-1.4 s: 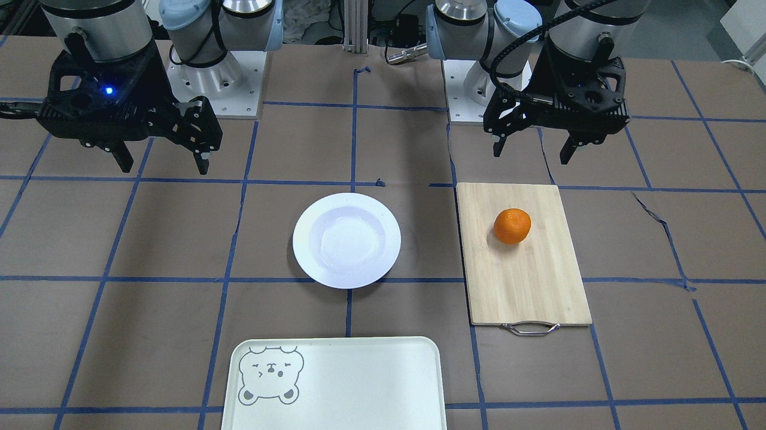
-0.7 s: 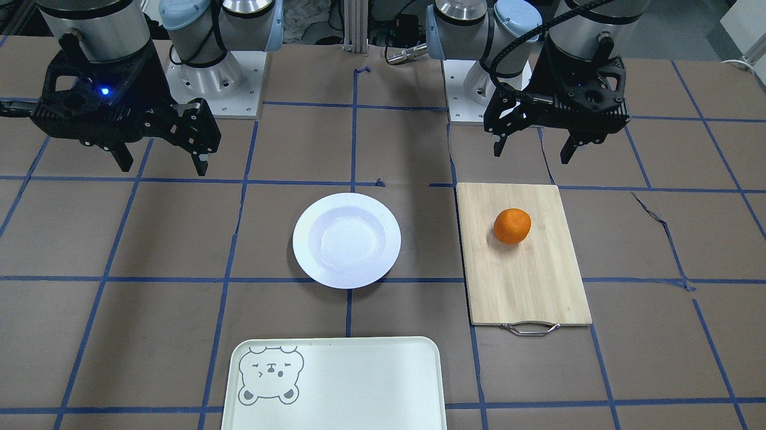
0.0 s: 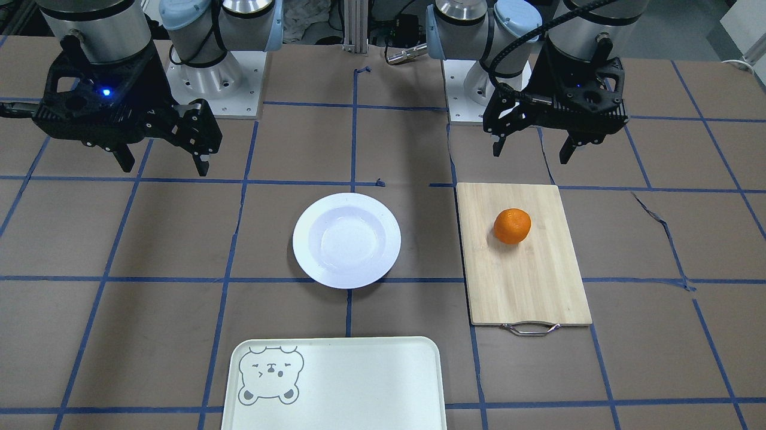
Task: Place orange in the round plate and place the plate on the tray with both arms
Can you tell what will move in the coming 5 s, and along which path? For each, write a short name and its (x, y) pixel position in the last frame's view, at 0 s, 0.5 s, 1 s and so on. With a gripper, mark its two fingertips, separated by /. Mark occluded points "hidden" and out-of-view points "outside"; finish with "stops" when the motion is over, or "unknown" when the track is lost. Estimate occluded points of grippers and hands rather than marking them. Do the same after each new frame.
orange: (512, 226) (512, 226) (512, 226) (512, 226) (512, 226) (512, 226) (512, 227) (511, 228) (511, 229) (511, 230) (455, 228)
robot's left gripper: (559, 159)/(498, 152) (559, 158)/(499, 152) (562, 158)/(502, 152) (562, 157)/(502, 151) (560, 158)/(502, 153) (547, 178)/(498, 175) (537, 198)/(494, 196) (534, 222)/(493, 219) (530, 227)/(490, 222) (529, 231)/(497, 227) (489, 230)/(457, 230)

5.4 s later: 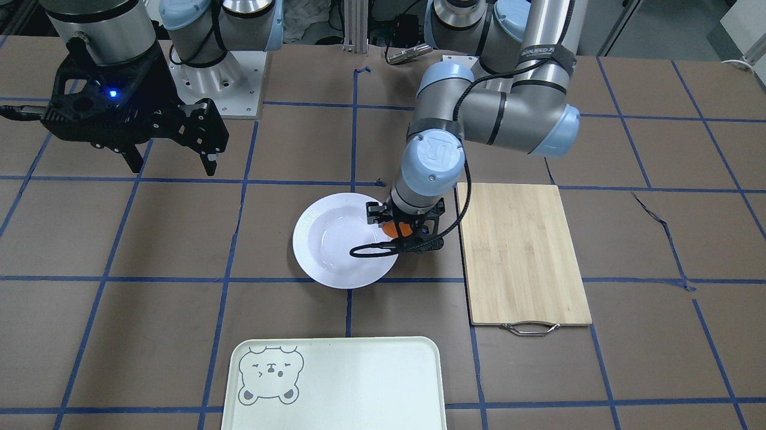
orange: (397, 225) (372, 228) (347, 231) stops
robot's left gripper: (416, 219)/(384, 221) (369, 222)/(337, 225) (377, 228)/(335, 230) (413, 223)/(366, 225) (439, 190)/(385, 189) (446, 170)/(389, 166) (498, 164)/(438, 159) (523, 161)/(463, 157) stops
robot's right gripper: (214, 163)/(148, 159) (214, 163)/(149, 159) (213, 164)/(148, 160) (228, 179)/(168, 178) (269, 216)/(223, 218) (303, 225)/(266, 230) (319, 227)/(286, 230) (328, 225)/(296, 229) (332, 225)/(299, 229) (329, 228)/(304, 231) (325, 230)/(311, 232)

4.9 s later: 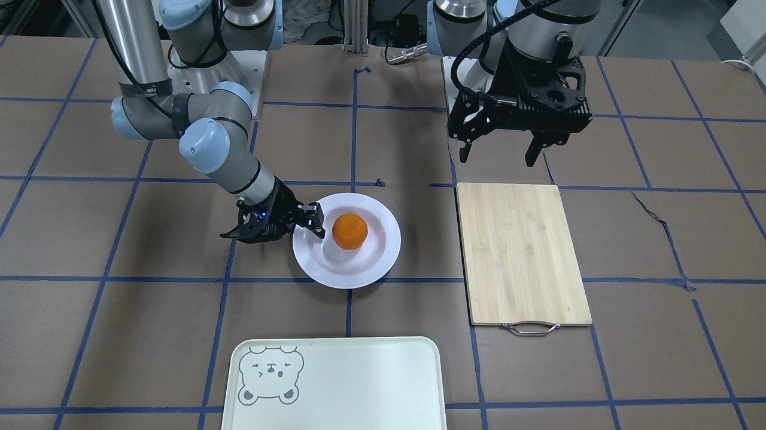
orange: (349, 232) (349, 231) (351, 232) (348, 247) (347, 271) (353, 383) (362, 402) (357, 415) (350, 428) (342, 429) (337, 429)
white round plate: (347, 240) (346, 240) (347, 242) (344, 256) (341, 279) (341, 383) (343, 403) stops
robot's right gripper: (326, 230)/(309, 232) (321, 231)/(316, 232) (319, 234)/(316, 234) (316, 244)/(314, 244) (307, 275)/(304, 274) (303, 364)/(301, 363) (303, 390)/(299, 389) (292, 389)/(264, 382) (225, 340)/(177, 330) (207, 217)/(147, 211) (201, 143)/(137, 137)

